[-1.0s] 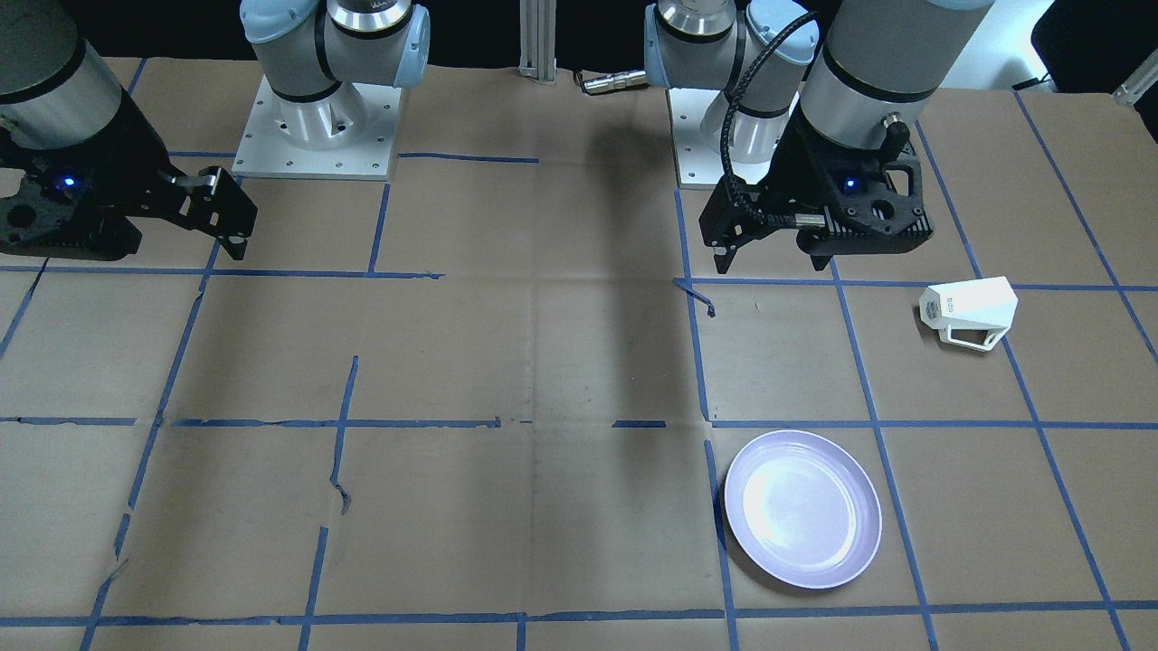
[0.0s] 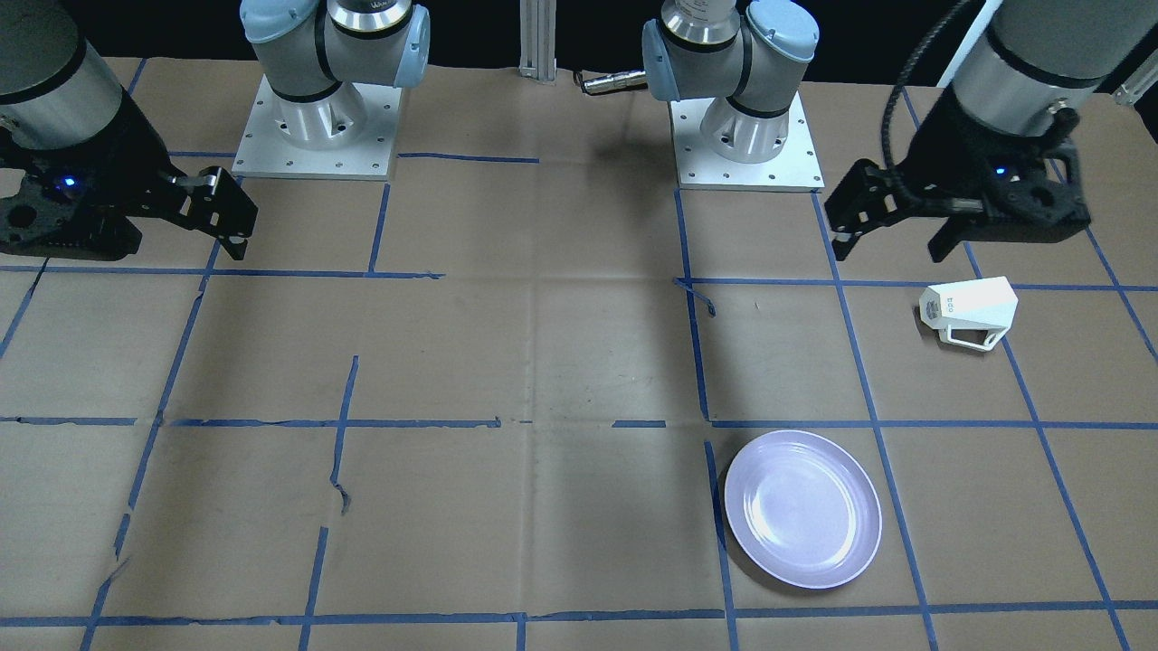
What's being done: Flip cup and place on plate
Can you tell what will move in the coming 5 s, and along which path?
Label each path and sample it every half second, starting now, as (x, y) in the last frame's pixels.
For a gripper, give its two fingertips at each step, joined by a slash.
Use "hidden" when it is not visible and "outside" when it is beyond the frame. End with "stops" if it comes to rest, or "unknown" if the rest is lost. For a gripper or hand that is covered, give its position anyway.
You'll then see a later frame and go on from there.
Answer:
white faceted cup with handle: (968, 309) (968, 309) (968, 309) (968, 309) (968, 309) (968, 309) (970, 308) (973, 307) (975, 306) (997, 316) (1023, 328)
robot's left gripper: (927, 258)/(840, 256) (1129, 234)/(1048, 226) outside/(1149, 187) outside/(1120, 206) (1088, 279)/(1080, 249) (1025, 300)/(1041, 268) (989, 308)/(1014, 278) (983, 301)/(1000, 283) (1001, 289)/(1003, 287) (1074, 247)/(1075, 245) (1089, 252)/(1089, 251)

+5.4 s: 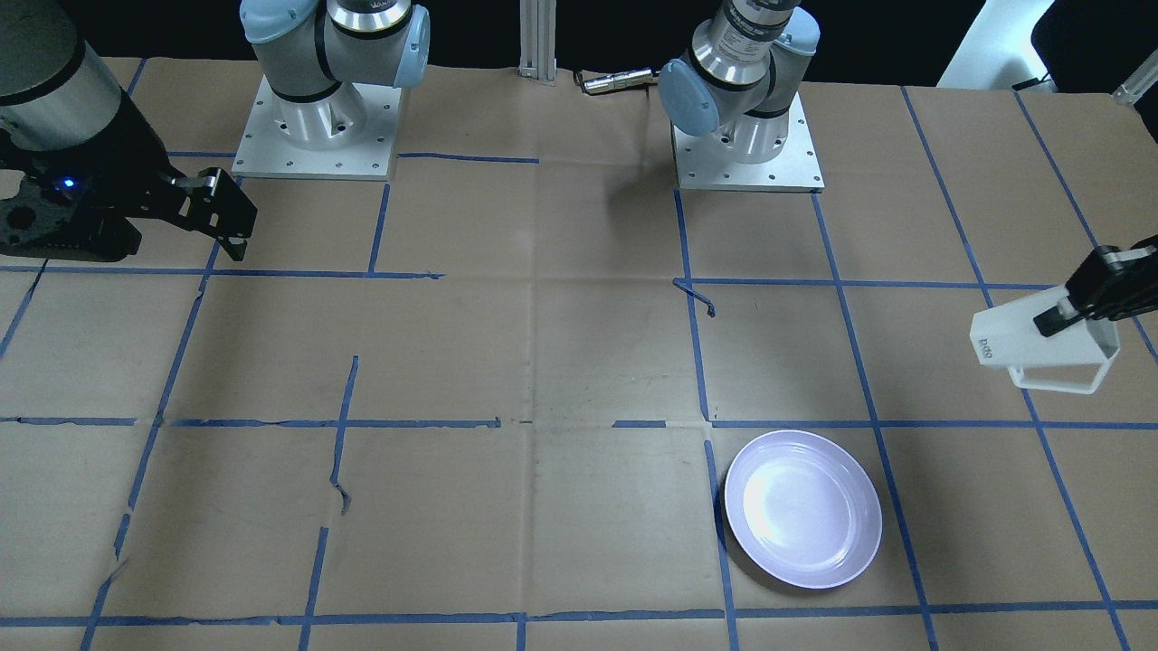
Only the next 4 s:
white faceted cup with handle: (1044, 338) (953, 406) (881, 461) (851, 485) (833, 494) (822, 494) stops
robot's left gripper: (1041, 327)/(1039, 326) (889, 410)/(884, 409) (834, 443)/(830, 443) (811, 469)/(807, 468) (795, 485)/(791, 484) (808, 496)/(784, 492) (855, 468)/(781, 457) (861, 331)/(779, 327) (817, 232)/(733, 234)

